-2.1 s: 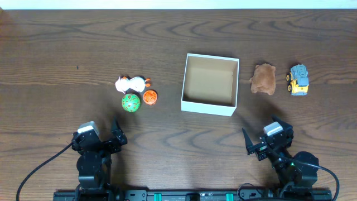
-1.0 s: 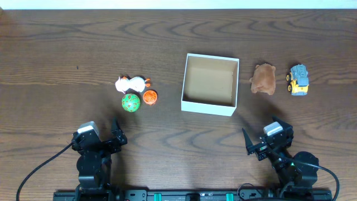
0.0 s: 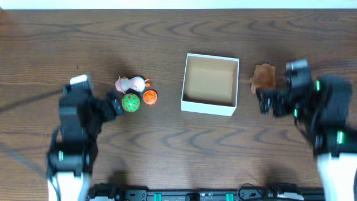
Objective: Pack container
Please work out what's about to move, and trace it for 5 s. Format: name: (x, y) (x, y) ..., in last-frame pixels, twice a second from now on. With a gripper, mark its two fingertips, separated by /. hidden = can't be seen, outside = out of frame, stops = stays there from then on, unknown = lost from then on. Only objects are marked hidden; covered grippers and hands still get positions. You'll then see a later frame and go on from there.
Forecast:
brown plush animal: (263, 79) (263, 79) (263, 79) (262, 82) (255, 63) (198, 65) (197, 70) (198, 73) stops
robot's left gripper: (84, 98)/(114, 91) (85, 89)/(113, 80) stops
robot's right gripper: (257, 88)/(287, 82) (253, 57)/(279, 55) (251, 70)/(276, 71) (262, 82)/(263, 82) (255, 60)/(258, 60) (199, 61)/(202, 61) (194, 67)/(197, 68) (189, 72)/(202, 73) (204, 49)/(233, 52) (294, 49)/(324, 59) (294, 67)/(319, 73)

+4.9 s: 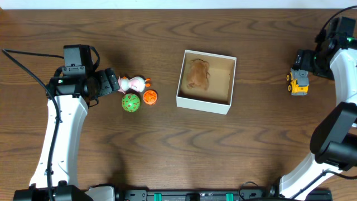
white cardboard box: (206, 82) (206, 82) (206, 82) (206, 82) (206, 82) (207, 82) (211, 82) (217, 81) stops
brown plush animal: (199, 74) (199, 74) (199, 74) (199, 74) (199, 74) (198, 74) (202, 74) (208, 73) stops
yellow and grey toy truck: (298, 80) (298, 80) (298, 82) (297, 86) (238, 55) (215, 63) (223, 74) (229, 75) (229, 72) stops
robot's left gripper: (84, 90)/(112, 81) (84, 90)/(112, 81) (84, 90)/(112, 81) (84, 90)/(112, 81) (84, 90)/(112, 81) (84, 90)/(112, 81) (84, 90)/(112, 81) (84, 90)/(112, 81) (84, 90)/(112, 81) (86, 89)/(113, 79) (106, 80)/(128, 75)
robot's right gripper: (296, 66)/(322, 73) (289, 76)/(311, 79) (293, 77)/(307, 79) (293, 81)/(305, 84) (239, 49)/(253, 45) (212, 70)/(218, 60) (223, 79)/(227, 68) (220, 80)/(231, 57) (210, 65)/(235, 53) (274, 57)/(302, 69) (289, 69)/(314, 87)

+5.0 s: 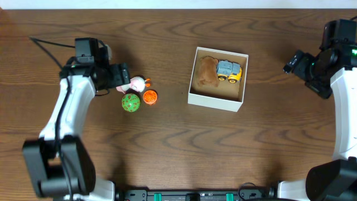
white and pink toy duck: (132, 84) (132, 85) (129, 86) (129, 87) (136, 85) (155, 81) (174, 79) (196, 85) (209, 89) (207, 90) (205, 90)
robot's left gripper: (106, 80)/(128, 75) (116, 84)/(134, 78) (116, 85)/(130, 81) (124, 86)/(125, 86) (122, 84)/(123, 84) (132, 75)/(133, 75) (166, 73)/(167, 73) (201, 76)/(201, 76) (202, 83)/(204, 83) (189, 80)/(206, 80) (114, 96)/(137, 92)
robot's right gripper: (289, 69)/(314, 87) (284, 80)/(308, 97) stops

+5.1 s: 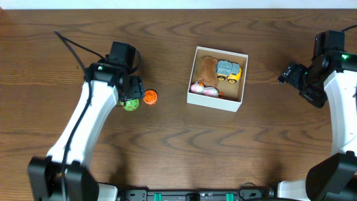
green patterned ball: (130, 102) (129, 103) (128, 105) (187, 68) (204, 75) (218, 85) (230, 94) (229, 94) stops
robot's left gripper: (113, 95)/(136, 92) (119, 105)/(139, 102) (123, 107)/(133, 106) (176, 69)/(186, 71) (224, 85)/(231, 90) (223, 88)/(238, 100) (191, 69)/(213, 82) (134, 89)/(157, 90) (142, 100)/(162, 99) (144, 100)/(161, 101) (145, 100)/(157, 101)

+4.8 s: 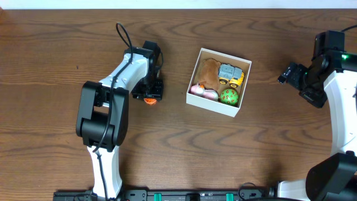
small round orange toy: (150, 98) (148, 93) hidden hidden hidden hidden (226, 90) stops
robot's left gripper: (145, 99)/(158, 100) (143, 92)/(156, 94) (184, 67)/(197, 73) (207, 82)/(218, 89) (203, 76)/(222, 89) (131, 51)/(166, 59) (63, 73)/(106, 69) stops
robot's right gripper: (283, 82)/(308, 99) (283, 82)/(308, 99) (283, 82)/(308, 99) (283, 82)/(307, 99) (283, 82)/(307, 100) (264, 70)/(291, 77) (261, 89)/(296, 77) (264, 96)/(300, 83) (266, 96)/(303, 83) (262, 109)/(295, 101) (251, 129)/(280, 122)

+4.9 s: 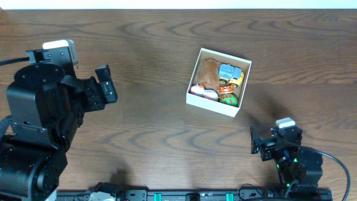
robot's left gripper: (65, 73)/(107, 68) (65, 73)/(107, 68) (65, 73)/(107, 68) (65, 73)/(107, 68) (44, 93)/(80, 77) (72, 123)/(98, 110) (76, 127)/(101, 113) stops

